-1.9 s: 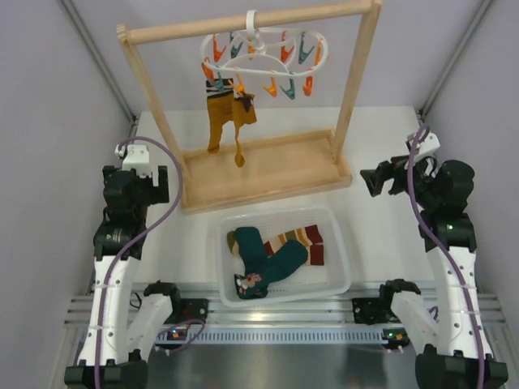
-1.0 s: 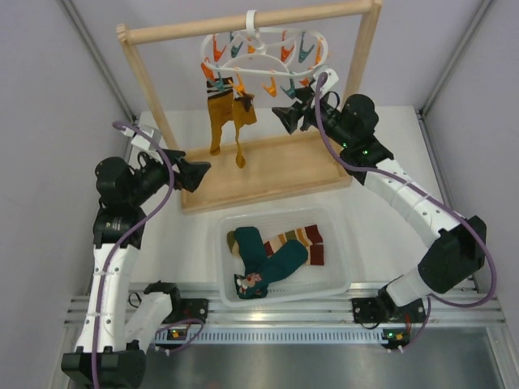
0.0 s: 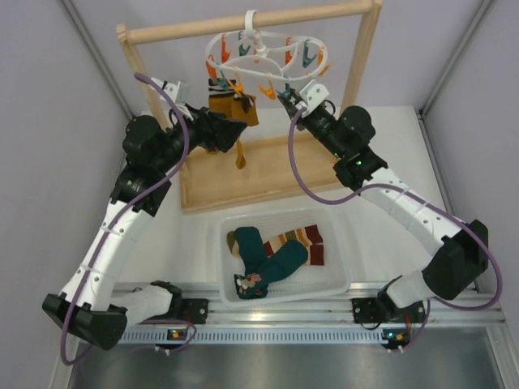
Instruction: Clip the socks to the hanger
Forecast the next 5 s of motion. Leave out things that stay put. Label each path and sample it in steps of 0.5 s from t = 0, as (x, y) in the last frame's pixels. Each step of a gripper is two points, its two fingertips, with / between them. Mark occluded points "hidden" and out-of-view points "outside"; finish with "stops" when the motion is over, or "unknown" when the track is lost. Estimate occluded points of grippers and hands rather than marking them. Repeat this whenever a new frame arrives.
robot's left gripper: (225, 115)/(246, 122) (235, 110)/(261, 108) (241, 100)/(263, 92) (253, 103)/(269, 97) (258, 97)/(271, 93) (262, 96)/(274, 91) (261, 93)/(276, 90) (262, 91)/(277, 90) (262, 92)/(279, 91) (264, 99)/(281, 99) (263, 98)/(278, 95)

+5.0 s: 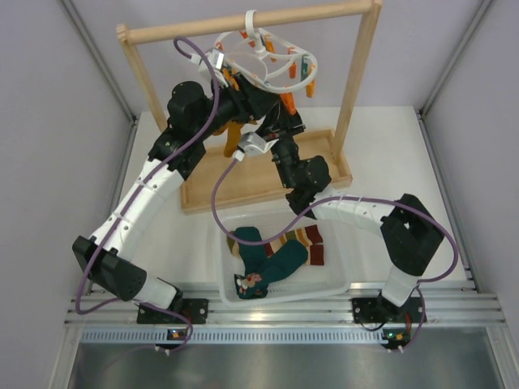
robot's left gripper: (262, 98)/(278, 96) (260, 98)/(275, 94) (264, 93)/(269, 91) (261, 91)/(266, 89) (262, 97)/(267, 96) (262, 97)/(265, 96) (261, 95)/(265, 95) (262, 95)/(265, 94) (261, 94)/(264, 93) (259, 91)/(262, 91) (263, 95)/(266, 95)
robot's right gripper: (275, 94)/(280, 91) (275, 94)/(279, 92) (273, 96)/(277, 94) (269, 124)/(289, 107) (278, 165)/(292, 141) (262, 135)/(270, 122) (258, 120)/(266, 109) (265, 113)/(274, 102) (262, 114)/(270, 103) (259, 110)/(267, 101) (263, 116)/(269, 110)

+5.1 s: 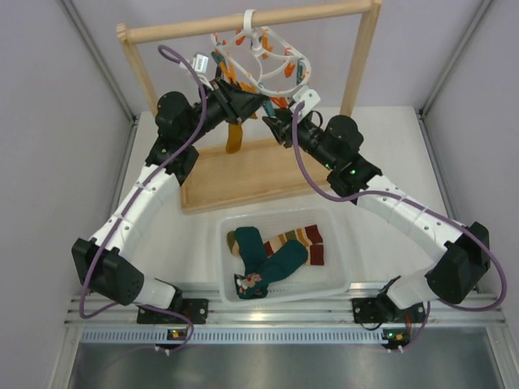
robot's right gripper: (263, 116)/(269, 110) (262, 110)/(267, 106) (264, 108)/(269, 105) (267, 106)/(272, 102) (262, 114)/(280, 100) (277, 179)/(294, 149) (277, 243)/(274, 223) (249, 282)/(242, 270) (246, 285)/(240, 271) (247, 288)/(241, 273) (250, 294)/(243, 280)

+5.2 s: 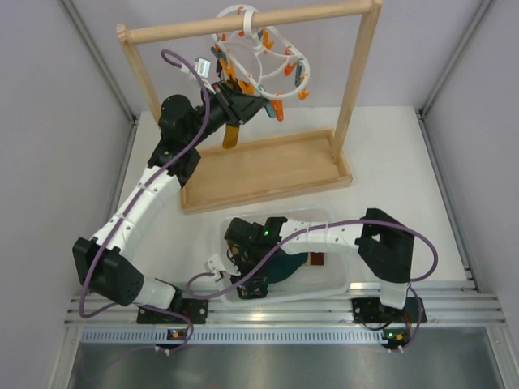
dark green reindeer sock: (273, 266) (267, 241) (270, 209) (280, 177) (285, 157) (285, 152) (284, 149) stops
robot's right gripper: (247, 288)/(245, 284) (242, 257)/(242, 256) (263, 190)/(264, 189) (277, 147)/(277, 146) (278, 129)/(279, 128) (275, 125)/(276, 124) (275, 121)/(276, 121) (279, 119)/(279, 119) stops

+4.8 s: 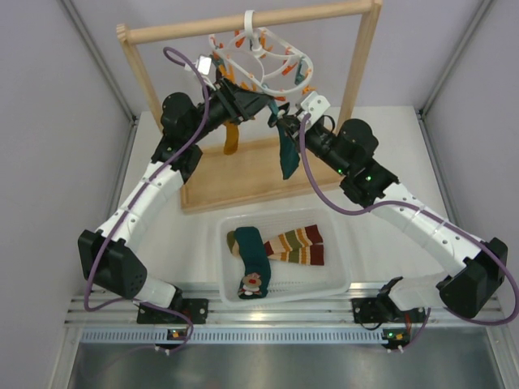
dark green reindeer sock: (286, 143) (281, 153) (267, 197) (264, 219) (264, 220) (264, 218) (264, 218) (265, 215) (263, 216) (273, 224) (272, 218)
white plastic basket: (283, 255) (283, 255) (283, 255) (283, 255) (283, 255) (285, 266) (285, 266) (285, 267) (285, 267) (283, 257) (283, 234)
robot's left gripper: (264, 99)/(271, 95) (265, 97)/(268, 96) (263, 98)/(266, 97) (259, 99)/(262, 98) stops
robot's right gripper: (279, 117)/(280, 116) (271, 127)/(278, 118) (286, 131)/(294, 122) (271, 178)/(273, 168) (260, 200)/(260, 195) (251, 223)/(250, 217) (250, 228)/(249, 220) (252, 198)/(252, 198) (264, 200)/(264, 199) (275, 225)/(275, 225) (271, 214)/(271, 214)

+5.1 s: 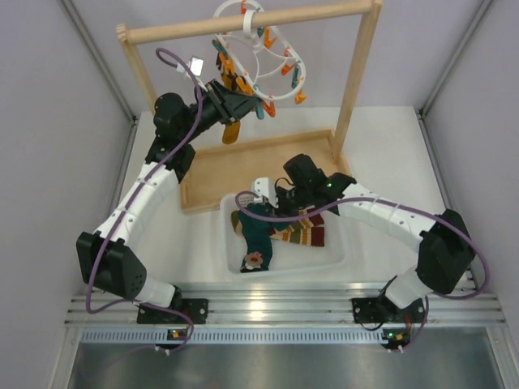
dark green reindeer sock: (272, 216) (272, 224) (272, 229) (272, 229) (287, 198) (284, 169) (277, 152) (276, 146) (274, 145) (271, 142) (269, 141)
robot's right gripper: (270, 218)/(270, 217) (281, 229)/(281, 220) (263, 240)/(260, 220) (267, 242)/(264, 226) (270, 210)/(270, 210) (274, 146)/(274, 145) (274, 128)/(275, 127) (276, 127)/(277, 127) (275, 122)/(275, 122) (271, 120)/(272, 120) (268, 116)/(269, 115)

